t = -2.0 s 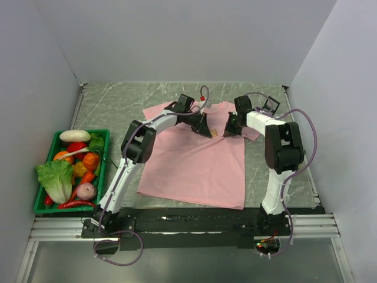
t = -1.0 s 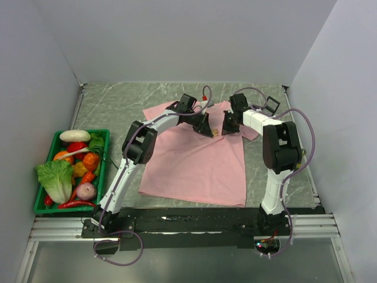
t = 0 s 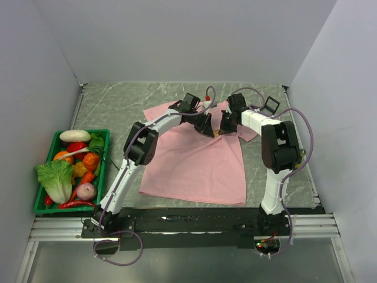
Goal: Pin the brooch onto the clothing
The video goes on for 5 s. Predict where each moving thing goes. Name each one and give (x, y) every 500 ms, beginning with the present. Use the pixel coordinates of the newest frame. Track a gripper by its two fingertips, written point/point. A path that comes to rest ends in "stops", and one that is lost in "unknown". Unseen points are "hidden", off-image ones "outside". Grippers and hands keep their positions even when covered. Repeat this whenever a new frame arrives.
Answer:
gold brooch: (216, 133) (218, 134) (219, 135) (219, 136) (219, 137) (219, 138) (218, 139) (220, 135) (222, 135) (224, 138) (224, 139)
pink T-shirt: (198, 155) (198, 156) (199, 156) (199, 157) (199, 157) (199, 158) (199, 158) (199, 159) (200, 160) (202, 161) (203, 162)
robot's left gripper: (213, 137)/(213, 137) (214, 137)/(214, 137) (216, 138)/(216, 138) (216, 140)/(216, 140) (216, 140)/(216, 140) (216, 142)/(216, 142) (216, 143)/(216, 143) (215, 144)/(215, 144) (221, 138)/(221, 138) (222, 141)/(222, 141) (222, 143)/(222, 143)
robot's right gripper: (219, 133)/(219, 133) (219, 133)/(220, 133) (218, 130)/(225, 132) (225, 139)/(227, 139) (225, 141)/(227, 141) (222, 136)/(226, 137) (220, 138)/(223, 140) (219, 139)/(224, 141) (224, 130)/(231, 133) (228, 135)/(234, 138) (229, 137)/(229, 137)

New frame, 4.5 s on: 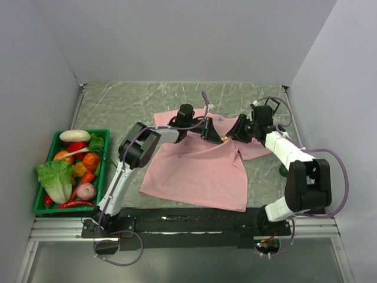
gold brooch: (224, 139) (224, 139) (224, 140) (223, 135) (222, 133) (220, 131) (218, 129) (216, 128) (215, 128) (216, 129) (217, 131)
robot's left gripper: (222, 142)/(222, 142) (222, 143)/(222, 143) (222, 144)/(222, 144) (222, 138)/(222, 138) (222, 137)/(222, 137) (220, 133)/(220, 133) (217, 134)/(217, 134) (212, 130)/(212, 130) (213, 132)/(213, 132) stops
robot's right gripper: (228, 135)/(233, 138) (229, 138)/(229, 138) (231, 140)/(231, 140) (236, 141)/(236, 141) (233, 145)/(239, 148) (230, 141)/(238, 144) (231, 146)/(231, 146) (234, 149)/(234, 149) (231, 145)/(237, 147) (221, 142)/(228, 144) (224, 137)/(225, 138)

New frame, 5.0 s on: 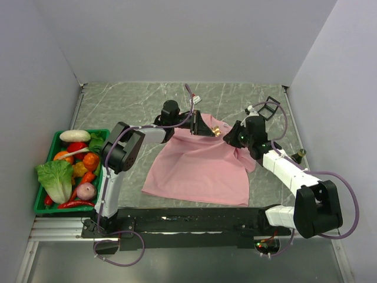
gold brooch: (217, 131) (215, 129) (215, 129) (215, 132) (216, 135) (216, 136) (216, 138) (217, 139) (218, 140) (220, 140) (222, 140)
robot's left gripper: (215, 135)/(215, 135) (214, 135)/(214, 135) (213, 133)/(213, 133) (214, 137)/(214, 137) (214, 139)/(214, 139) (214, 141)/(214, 141) (214, 142)/(213, 142) (214, 142)/(214, 142) (216, 145)/(216, 145) (216, 145)/(216, 145) (220, 144)/(220, 144)

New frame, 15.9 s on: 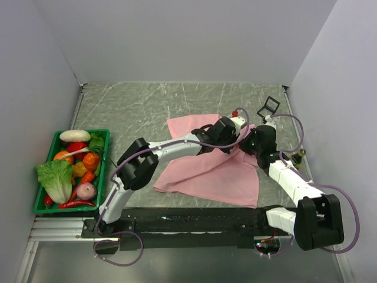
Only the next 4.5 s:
gold brooch: hidden hidden (228, 146) (227, 146) (218, 146) (215, 151) (215, 152) (214, 150) stops
robot's left gripper: (232, 146)/(232, 146) (230, 148)/(231, 148) (226, 148)/(226, 148) (224, 150)/(224, 150) (219, 147)/(219, 147) (214, 155)/(214, 155) stops
robot's right gripper: (239, 142)/(239, 142) (236, 144)/(236, 144) (233, 139)/(245, 144) (235, 148)/(243, 151) (230, 149)/(240, 152) (219, 150)/(227, 149) (217, 152)/(220, 151) (217, 153)/(219, 152) stops

